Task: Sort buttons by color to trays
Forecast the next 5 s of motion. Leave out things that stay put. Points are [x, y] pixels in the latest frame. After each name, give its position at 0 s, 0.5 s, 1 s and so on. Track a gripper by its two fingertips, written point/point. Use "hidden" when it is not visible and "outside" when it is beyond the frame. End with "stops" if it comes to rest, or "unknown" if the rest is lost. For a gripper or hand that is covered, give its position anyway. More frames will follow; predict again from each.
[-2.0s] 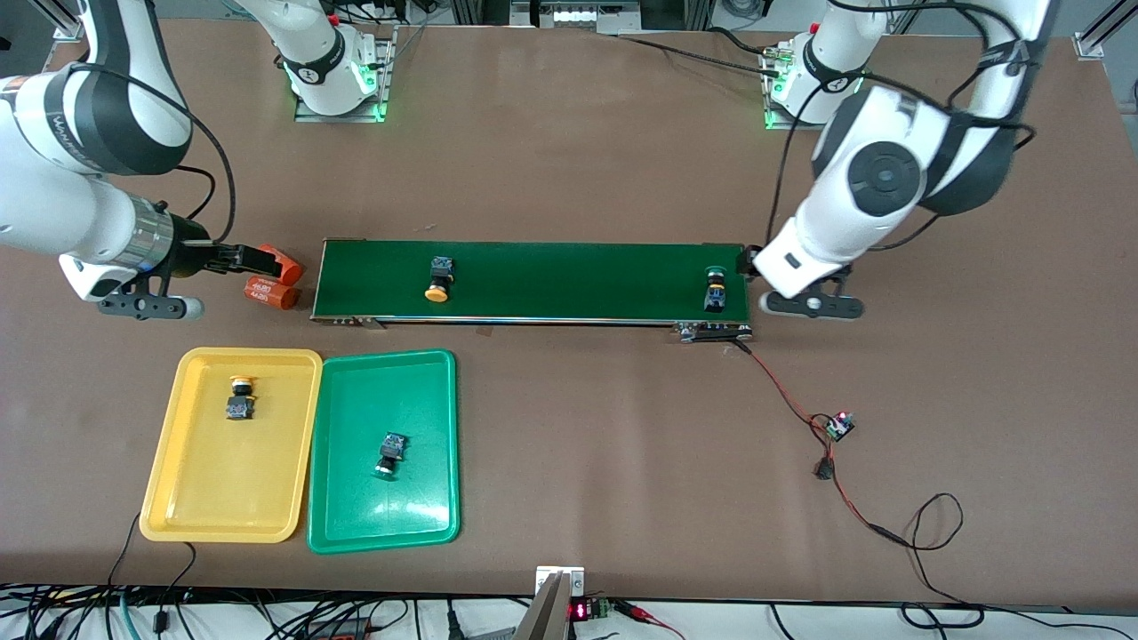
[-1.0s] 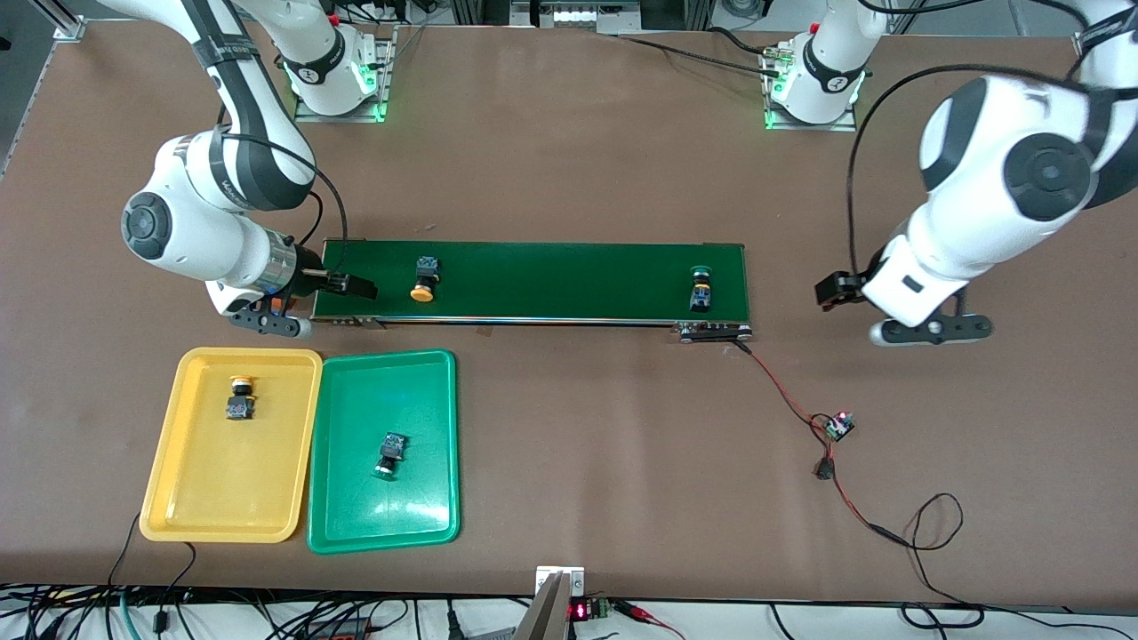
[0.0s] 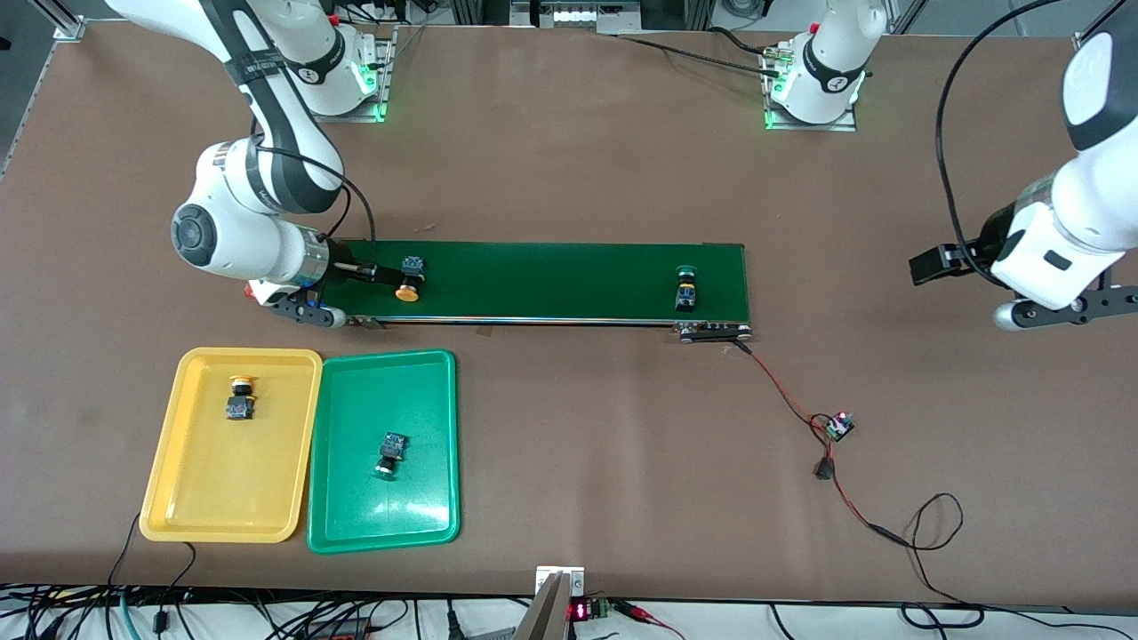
yellow-capped push button: [409, 279] [401, 279] [394, 279] [388, 281] [360, 291] [301, 315] [265, 348] [259, 376] [259, 394] [264, 409] [267, 416]
green-capped push button: [686, 288] [678, 288] [670, 288] [662, 288] [654, 288] [647, 288] [640, 288] [632, 288] [624, 288] [617, 287] [610, 286]
robot's left gripper: [916, 277]/[983, 267] [935, 283]/[999, 275] [982, 282]/[1048, 274] [970, 277]/[1036, 271] [959, 263]/[1029, 259] [970, 264]/[1039, 260] [968, 262]/[1039, 262] stops
robot's right gripper: [358, 269]/[398, 279] [368, 267]/[408, 276] [374, 270]/[414, 279] [387, 273]/[408, 277] [368, 282]/[386, 285] [296, 306]/[319, 307] [256, 351]/[279, 352] [251, 378]/[274, 379] [248, 393]/[271, 394] [232, 393]/[282, 394] [229, 363]/[283, 366]

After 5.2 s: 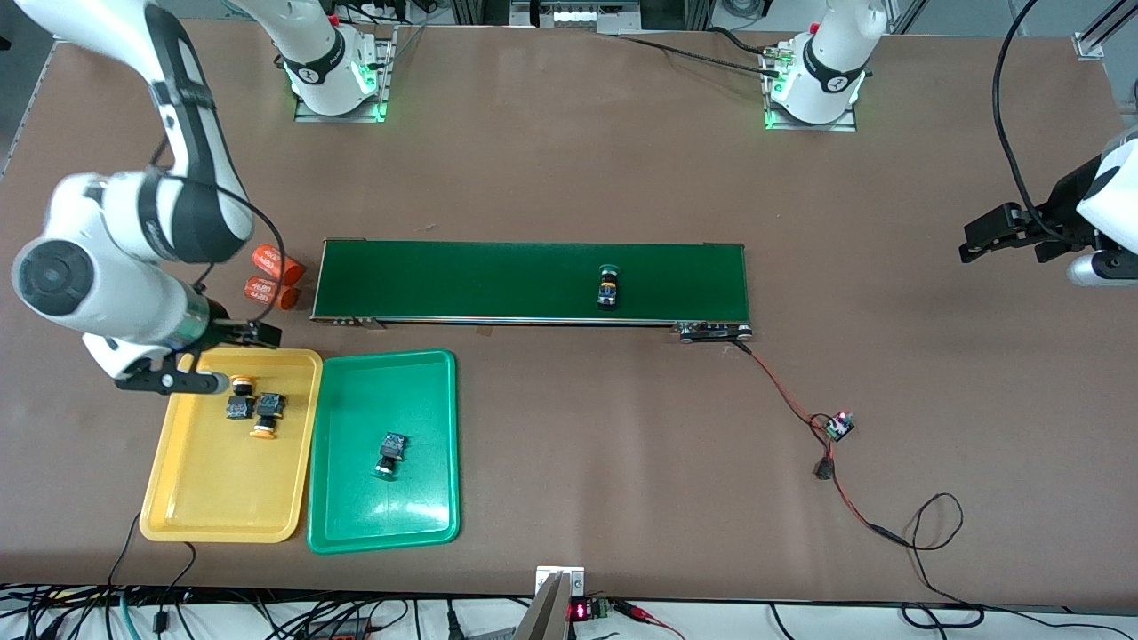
green-capped push button: [608, 286] [601, 286] [594, 286] [587, 286] [580, 286] [573, 286] [565, 286] [558, 286] [552, 286] [546, 286] [540, 286]
robot's left gripper: [964, 256]/[1033, 256] [964, 256]/[1034, 256] [965, 256]/[1035, 256] [969, 257]/[1038, 256] [969, 257]/[1038, 256] [967, 256]/[1037, 256] [968, 256]/[1037, 256] [979, 258]/[1048, 256] [990, 256]/[1060, 254] [989, 250]/[1063, 248] [973, 237]/[1048, 238]
robot's right gripper: [216, 340]/[272, 344] [168, 286]/[229, 292] [118, 239]/[183, 247] [123, 235]/[187, 242] [146, 238]/[207, 242] [166, 221]/[223, 225] [194, 201]/[246, 204] [236, 213]/[285, 214] [271, 231]/[318, 230] [296, 246]/[343, 246] [318, 252]/[364, 252]

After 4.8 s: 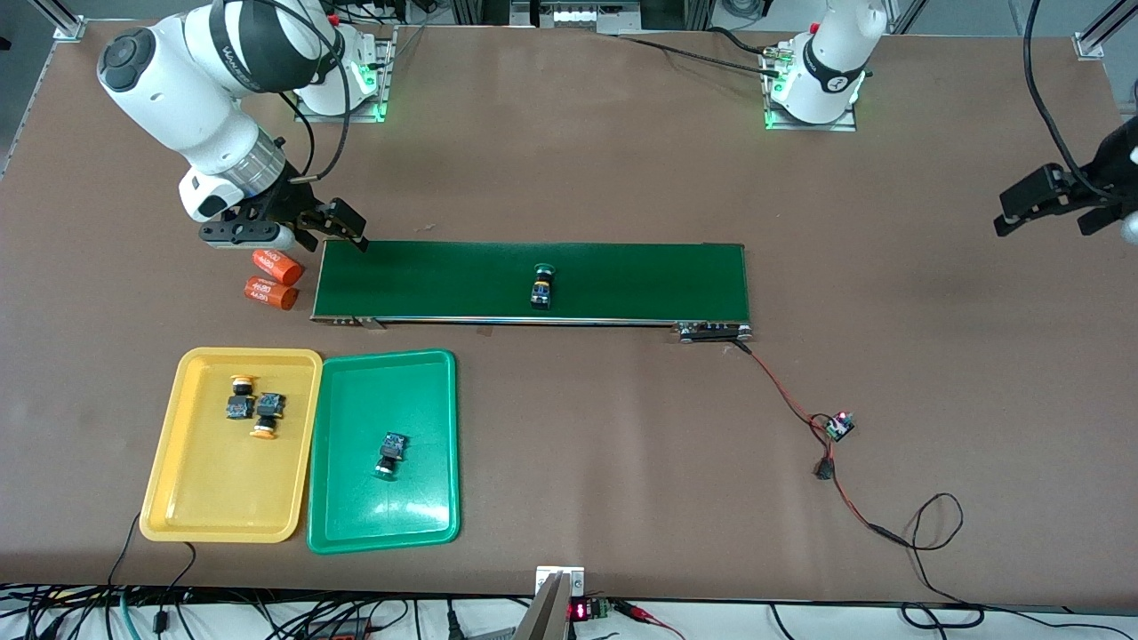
green-capped push button: [542, 286] [535, 286] [528, 286] [521, 286] [514, 286] [508, 286] [501, 286] [495, 286] [486, 286] [478, 284] [471, 284]
robot's left gripper: [997, 230]/[1073, 229] [954, 274]/[1024, 276] [961, 282]/[1033, 283] [960, 307]/[1031, 307] [986, 280]/[1061, 279] [984, 267]/[1059, 267] stops
robot's right gripper: [315, 248]/[361, 249] [332, 259]/[378, 259] [355, 262]/[398, 263] [371, 258]/[414, 257] [363, 255]/[411, 258] [364, 255]/[413, 258] [385, 258]/[432, 262] [409, 271]/[456, 276] [423, 285]/[468, 290] [427, 291]/[472, 296] [432, 298]/[477, 305]

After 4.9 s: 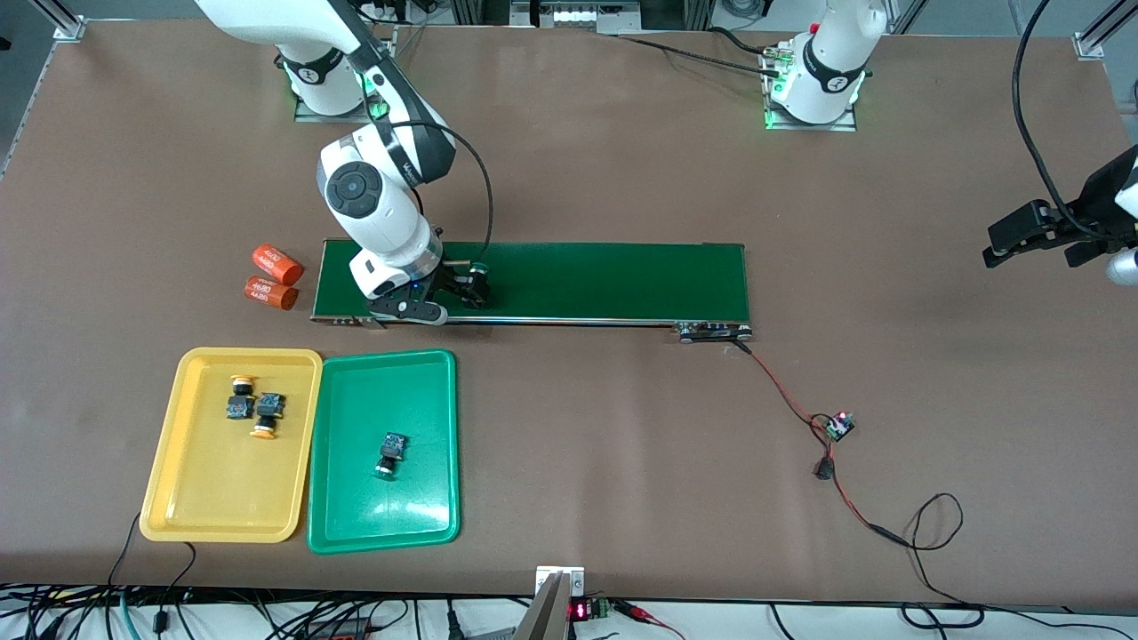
green-capped push button: [473, 284] [466, 284] [459, 284] [452, 284] [445, 284] [438, 282] [428, 279] [422, 279] [413, 279] [407, 279] [394, 277]
robot's right gripper: [432, 297]/[477, 303] [432, 303]/[475, 309] [435, 315]/[462, 319] [432, 317]/[458, 321] [429, 310]/[456, 314] [419, 306]/[449, 308] [395, 305]/[426, 306] [382, 302]/[423, 304] [370, 296]/[417, 299] [371, 285]/[416, 287] [382, 288]/[400, 288]

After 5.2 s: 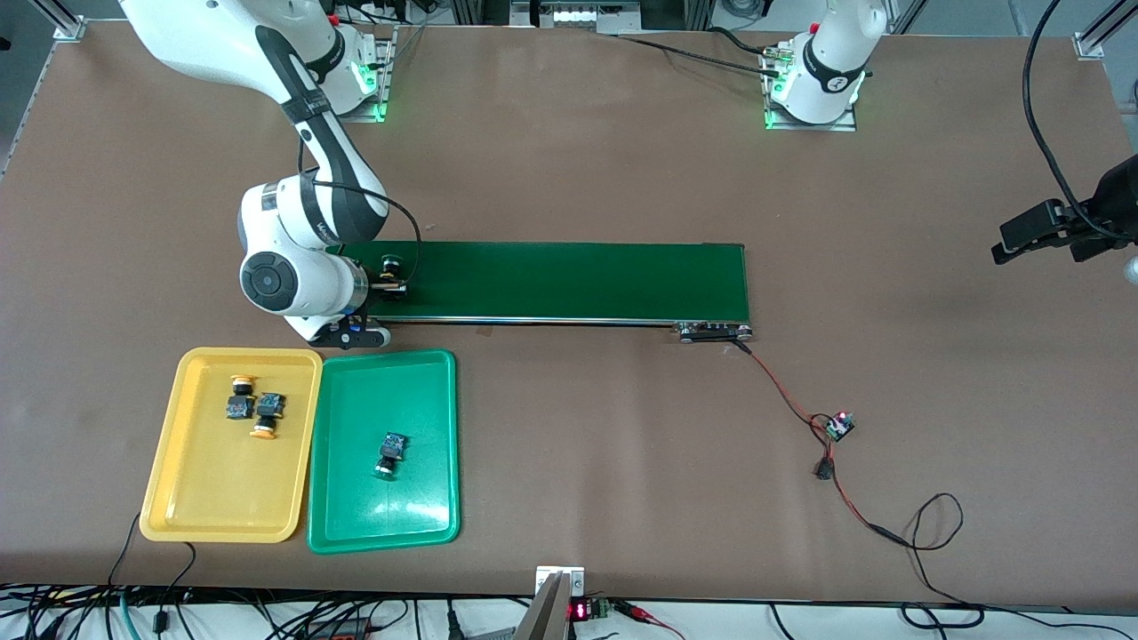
green-capped push button: [388, 276] [346, 287] [300, 324] [324, 381] [341, 417] [350, 437] stops
robot's left gripper: [996, 257]/[1069, 255] [1002, 257]/[1074, 254] [1001, 256]/[1072, 254] [999, 256]/[1071, 254] [997, 258]/[1069, 256] [992, 262]/[1063, 260] [986, 263]/[1057, 262] [967, 240]/[1039, 241] [972, 230]/[1045, 230] [980, 231]/[1053, 231] [983, 232]/[1055, 230]
robot's right gripper: [380, 290]/[397, 290] [335, 301]/[353, 300] [290, 342]/[309, 341] [310, 399]/[329, 397] [320, 432]/[341, 430] [302, 431]/[354, 425] [272, 384]/[328, 379] [173, 305]/[236, 306] [67, 241]/[137, 244] outside/[69, 203] [15, 199]/[90, 201]

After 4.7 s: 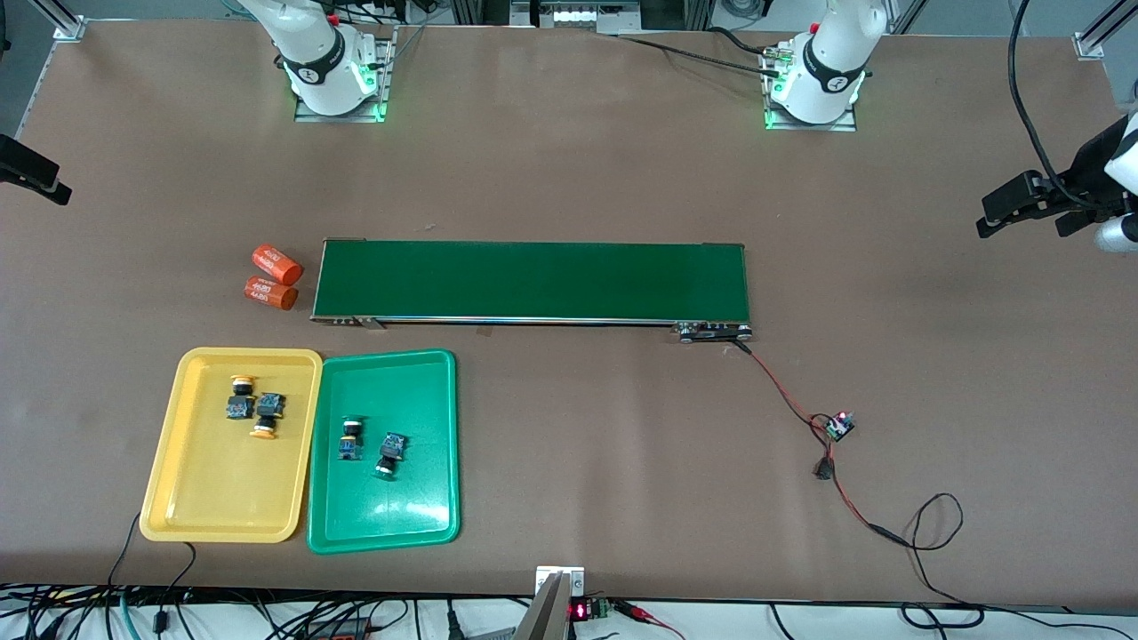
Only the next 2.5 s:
robot's right gripper: outside/[66, 199] [24, 200]/[100, 201] [38, 196]/[114, 195] [44, 204]/[118, 203] stops

